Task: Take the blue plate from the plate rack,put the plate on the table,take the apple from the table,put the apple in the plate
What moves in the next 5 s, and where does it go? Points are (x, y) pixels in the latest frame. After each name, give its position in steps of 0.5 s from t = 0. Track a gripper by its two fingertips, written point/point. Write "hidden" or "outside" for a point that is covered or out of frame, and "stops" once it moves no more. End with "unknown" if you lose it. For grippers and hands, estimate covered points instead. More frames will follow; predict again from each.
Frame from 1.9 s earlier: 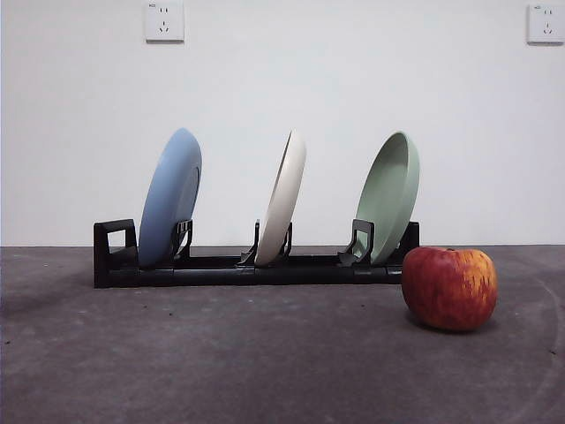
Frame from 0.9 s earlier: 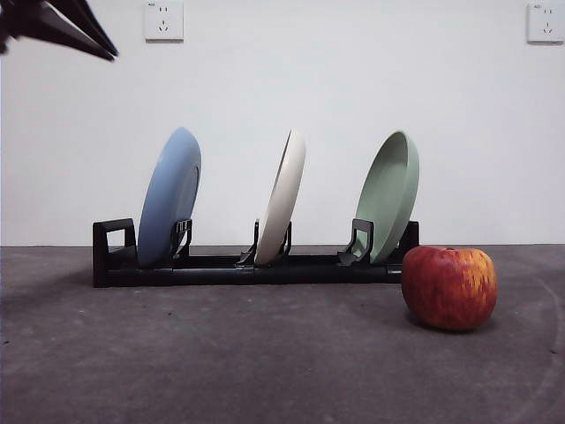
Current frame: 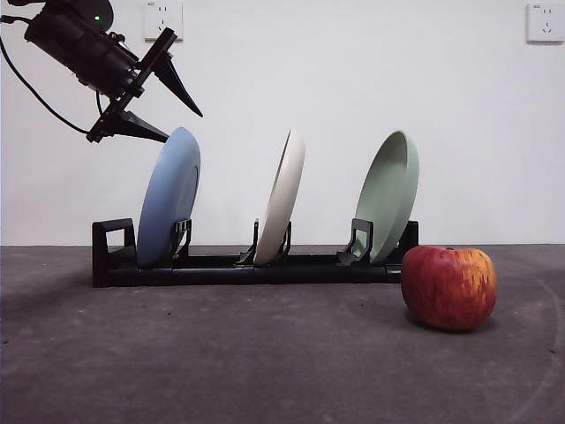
blue plate: (169, 198) (169, 198) (170, 198) (167, 135) (163, 56) (138, 15) (179, 137) (225, 283) (242, 322) stops
left gripper: (202, 116)/(177, 142) (198, 128)/(176, 144) (196, 134)/(186, 138) outside outside outside outside (269, 290)/(266, 280) (269, 383)/(265, 354) (305, 209)/(279, 210) outside
right gripper: outside outside outside outside outside outside outside outside (543, 78)/(563, 93) (499, 101)/(563, 119) (438, 193)/(539, 214)

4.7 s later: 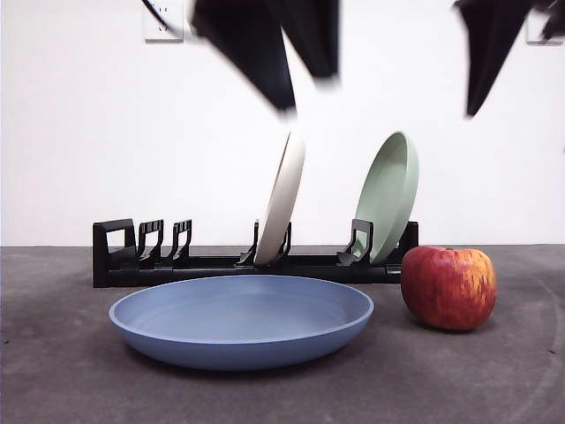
red apple: (449, 288) (449, 288) (456, 284) (368, 244) (285, 259) (257, 290) (248, 287) stops
right gripper: (470, 117)/(563, 137) (418, 241)/(522, 262) (411, 289)/(507, 303) (322, 247)/(414, 263) (238, 267)/(331, 279) (209, 304)/(302, 308) (194, 301)/(308, 304) (199, 151)/(302, 161) (413, 28)/(448, 23) outside outside

